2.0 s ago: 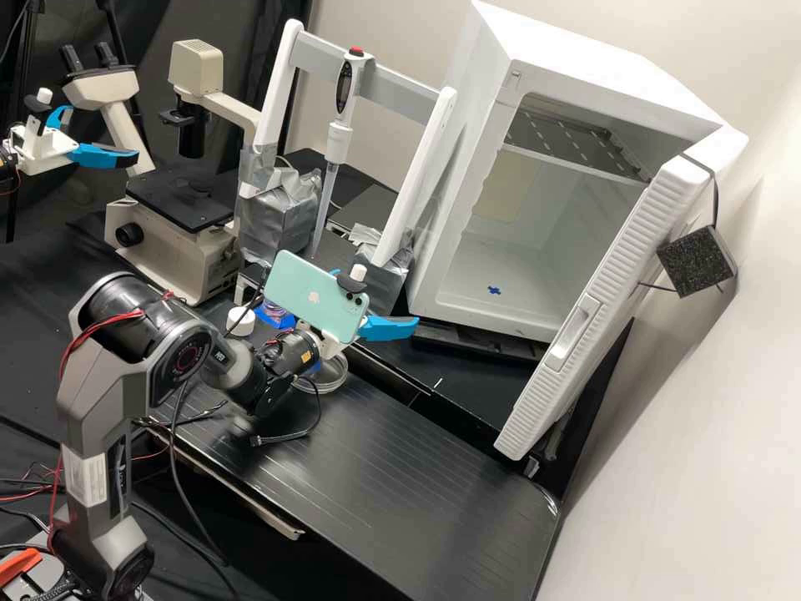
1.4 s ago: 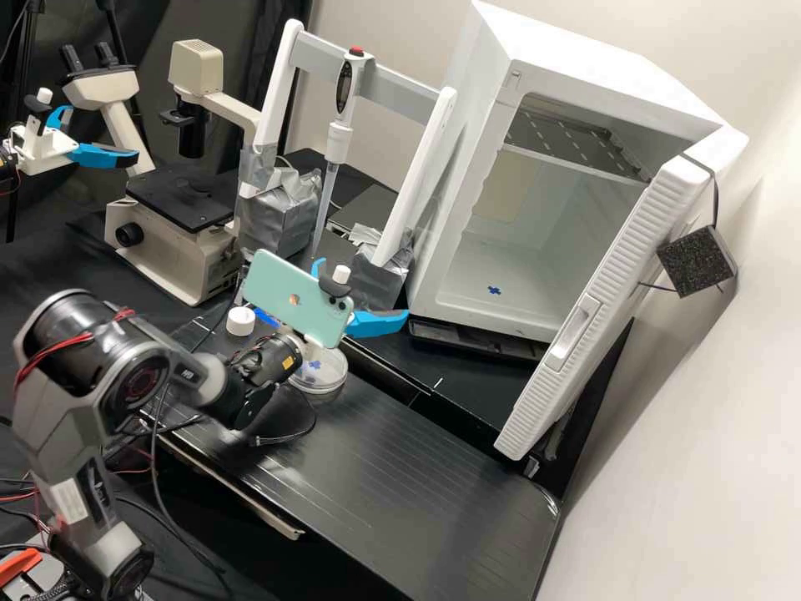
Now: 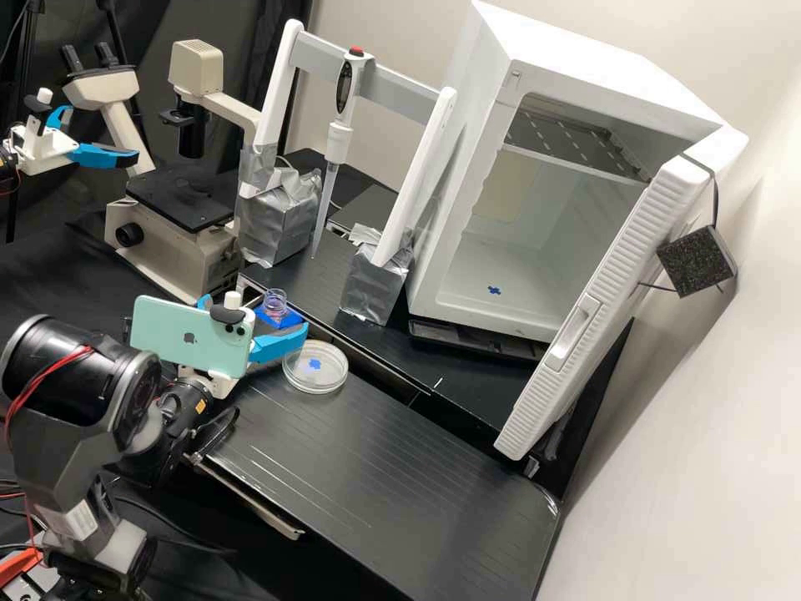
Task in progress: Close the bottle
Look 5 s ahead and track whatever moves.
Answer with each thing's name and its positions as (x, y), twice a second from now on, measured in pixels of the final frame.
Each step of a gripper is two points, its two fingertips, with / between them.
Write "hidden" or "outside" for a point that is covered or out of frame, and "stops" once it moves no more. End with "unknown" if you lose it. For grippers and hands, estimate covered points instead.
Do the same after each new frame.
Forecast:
white bottle cap: hidden hidden hidden hidden hidden (243, 318) (240, 317) (239, 317) (248, 295) (265, 288) (275, 289)
robot's right gripper: (304, 329)/(208, 299) (305, 324)/(208, 295) (289, 320)/(204, 296) (273, 309)/(243, 300) (263, 304)/(233, 295) (264, 307)/(233, 298) (256, 305)/(226, 296) (257, 305)/(227, 297) (270, 291)/(239, 281) (282, 275)/(253, 266) (298, 277)/(270, 268)

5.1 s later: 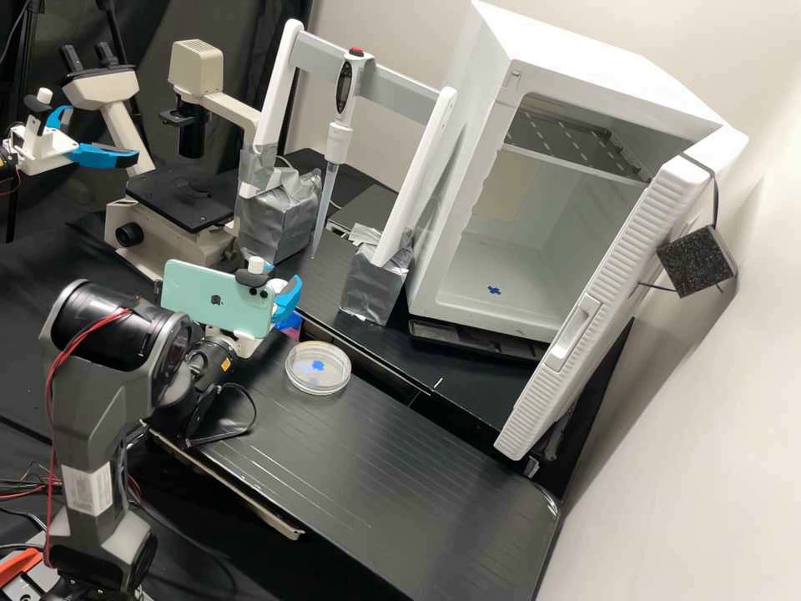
robot's right gripper: (298, 279)/(270, 270) (299, 279)/(271, 270) (327, 295)/(238, 265) (331, 296)/(239, 263) (339, 300)/(247, 263) (366, 314)/(280, 265) (377, 324)/(294, 275) (371, 325)/(288, 278) (366, 317)/(281, 271) stops

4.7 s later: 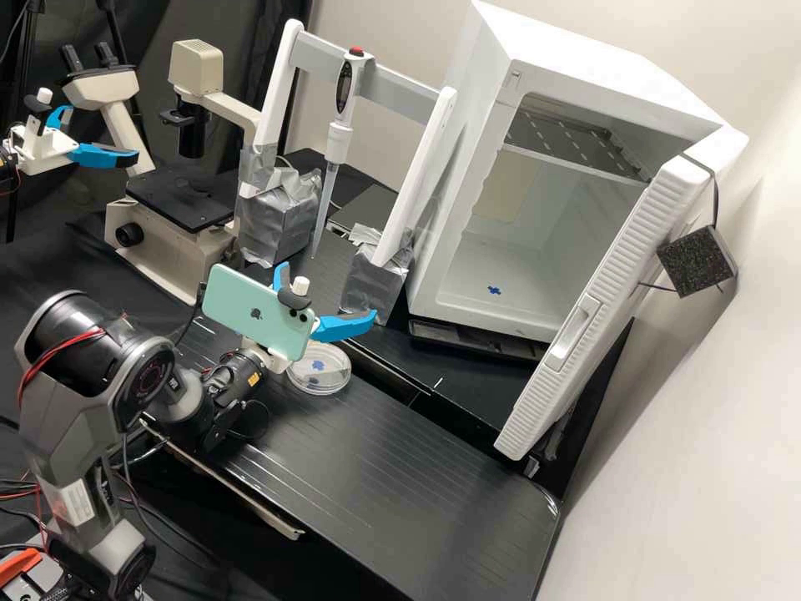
robot's right gripper: (371, 316)/(287, 267) (372, 324)/(288, 276) (370, 328)/(288, 280) (360, 317)/(275, 273) (358, 307)/(270, 265) (298, 263)/(195, 238) (299, 276)/(202, 251) (292, 275)/(195, 250) (276, 270)/(176, 250) (282, 271)/(178, 246) (326, 286)/(224, 243)

